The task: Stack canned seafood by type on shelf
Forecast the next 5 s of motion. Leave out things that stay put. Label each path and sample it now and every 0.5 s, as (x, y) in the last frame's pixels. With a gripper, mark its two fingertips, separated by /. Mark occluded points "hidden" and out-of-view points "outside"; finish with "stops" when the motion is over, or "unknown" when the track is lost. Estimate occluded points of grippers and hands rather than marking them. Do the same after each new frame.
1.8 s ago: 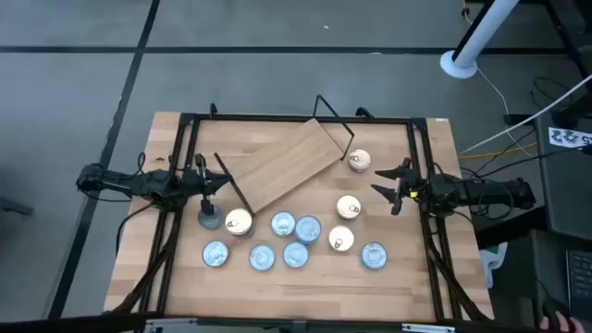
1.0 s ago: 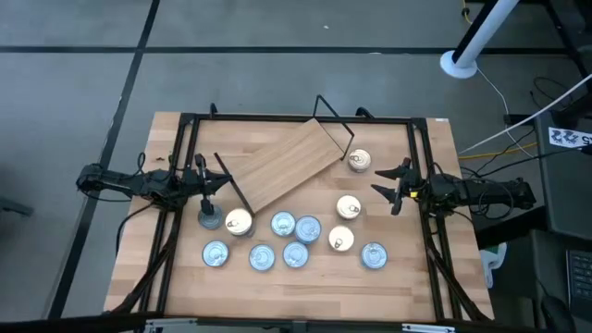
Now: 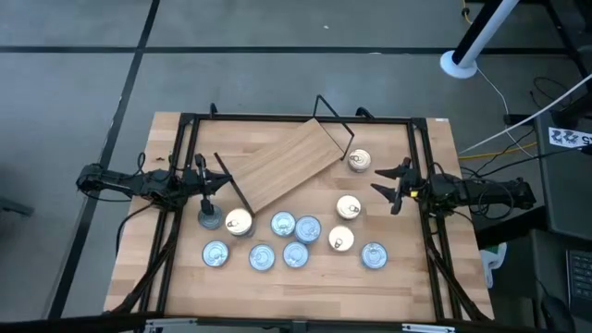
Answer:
gold-lidded blue can: (348, 207) (348, 207) (348, 207) (348, 207) (348, 207) (348, 207) (348, 207) (347, 207) (345, 203) (348, 196) (348, 195)
robot's right gripper: (370, 185)/(374, 172) (370, 186)/(373, 173) (374, 188)/(375, 174) (367, 200)/(366, 185) (362, 217)/(357, 204) (363, 215)/(357, 203) (363, 211)/(358, 202) (362, 211)/(358, 205) (360, 210)/(358, 207) (355, 208)/(355, 207) (353, 206)/(353, 206)

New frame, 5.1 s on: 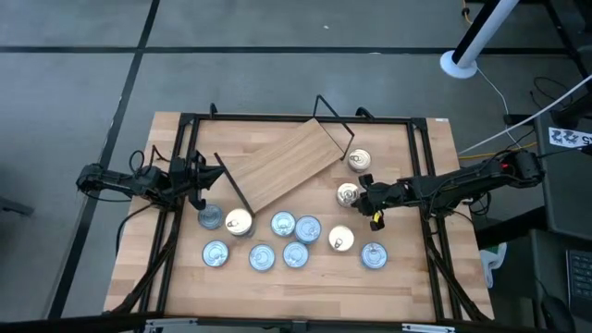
gold-lidded blue can: (348, 194) (349, 195) (345, 202) (341, 199) (334, 172) (327, 153) stops
robot's left gripper: (226, 169)/(226, 169) (219, 167)/(219, 168) (219, 167)/(219, 168) (223, 170)/(223, 170) (230, 172)/(230, 173) (233, 173)/(233, 174) (233, 173)/(233, 174) (233, 173)/(233, 174) (229, 169)/(228, 170) (252, 174)/(252, 175) (307, 198)/(307, 199)
robot's right gripper: (352, 206)/(352, 206) (350, 205)/(350, 205) (346, 207)/(346, 207) (343, 202)/(343, 202) (335, 172)/(335, 172) (328, 154)/(328, 154) (325, 152)/(325, 152) (324, 155)/(326, 148) (326, 150)/(328, 142) (323, 173)/(322, 164) (324, 178)/(322, 169)

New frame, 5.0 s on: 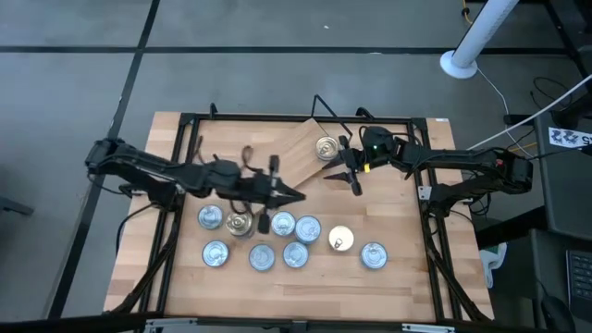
silver-lidded can: (308, 228) (308, 228) (308, 228) (308, 228) (308, 228) (308, 224) (308, 219) (310, 215) (313, 208) (317, 197) (314, 178)
robot's left gripper: (307, 198)/(307, 199) (317, 209)/(316, 220) (312, 232)/(306, 242) (300, 232)/(293, 241) (301, 231)/(294, 240) (301, 230)/(297, 234) (303, 229)/(302, 229) (305, 226)/(305, 226) (311, 218)/(311, 218) (316, 207)/(316, 207) (316, 187)/(316, 187)

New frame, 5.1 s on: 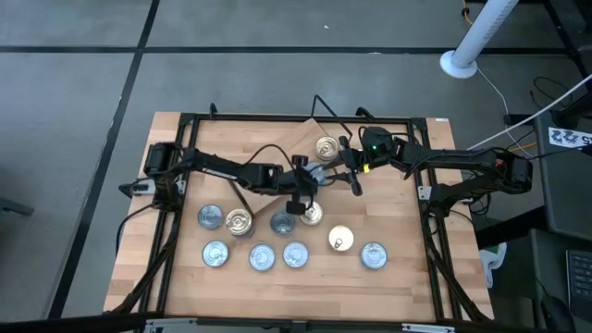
silver-lidded can: (313, 174) (309, 169) (305, 165) (302, 161) stops
robot's left gripper: (314, 183)/(314, 183) (307, 170)/(307, 170) (303, 171)/(303, 172) (307, 171)/(307, 177) (317, 210)/(315, 216) (308, 224)/(306, 232) (307, 219)/(305, 227) (305, 218)/(303, 226) (307, 217)/(304, 225) (306, 220)/(306, 221) (308, 220)/(308, 220)
robot's right gripper: (324, 178)/(322, 169) (324, 178)/(322, 169) (324, 178)/(322, 169) (325, 178)/(322, 169) (326, 180)/(324, 172) (326, 180)/(324, 172) (326, 177)/(324, 169) (326, 177)/(324, 169) (326, 174)/(325, 164) (328, 185)/(325, 170) (333, 210)/(326, 195)

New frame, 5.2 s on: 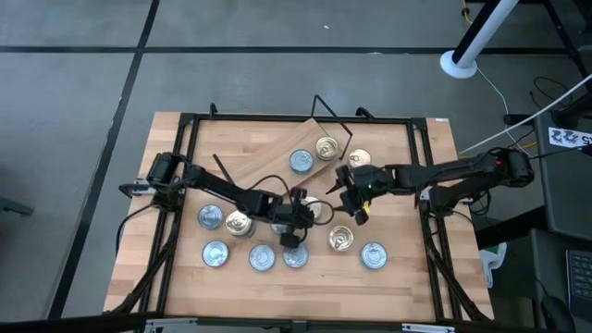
gold-lidded blue can: (310, 209) (316, 202) (320, 201) (321, 201) (321, 201) (322, 201) (322, 200) (321, 182) (323, 157) (325, 146) (324, 142)
robot's left gripper: (311, 219)/(311, 219) (318, 208)/(318, 208) (322, 202)/(322, 202) (322, 203)/(322, 203) (323, 202)/(323, 202) (324, 202)/(324, 202) (324, 200)/(325, 204) (324, 184)/(325, 193) (319, 174)/(321, 184) stops
robot's right gripper: (332, 209)/(326, 194) (335, 213)/(329, 199) (333, 211)/(328, 197) (333, 211)/(327, 197) (331, 211)/(326, 197) (329, 209)/(324, 196) (329, 208)/(325, 198) (330, 194)/(326, 184) (332, 160)/(331, 150) (330, 150)/(330, 139) (330, 148)/(329, 138)

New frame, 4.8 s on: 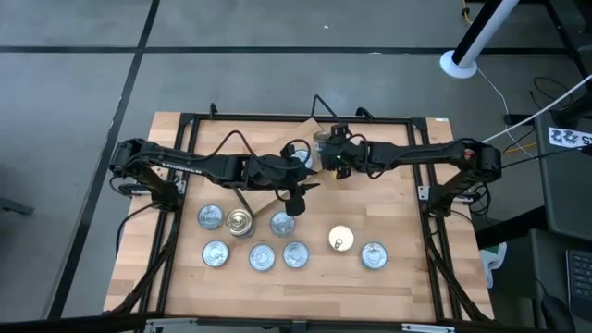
robot's left gripper: (318, 174)/(320, 184) (317, 175)/(318, 185) (317, 175)/(318, 185) (317, 175)/(318, 185) (317, 176)/(318, 186) (316, 200)/(316, 210) (301, 235)/(299, 245) (294, 239)/(293, 248) (293, 227)/(293, 236) stops
robot's right gripper: (329, 150)/(328, 140) (330, 149)/(329, 138) (331, 153)/(329, 138) (335, 155)/(332, 140) (338, 153)/(335, 137) (344, 167)/(342, 150) (338, 188)/(333, 172) (338, 194)/(333, 178) stops

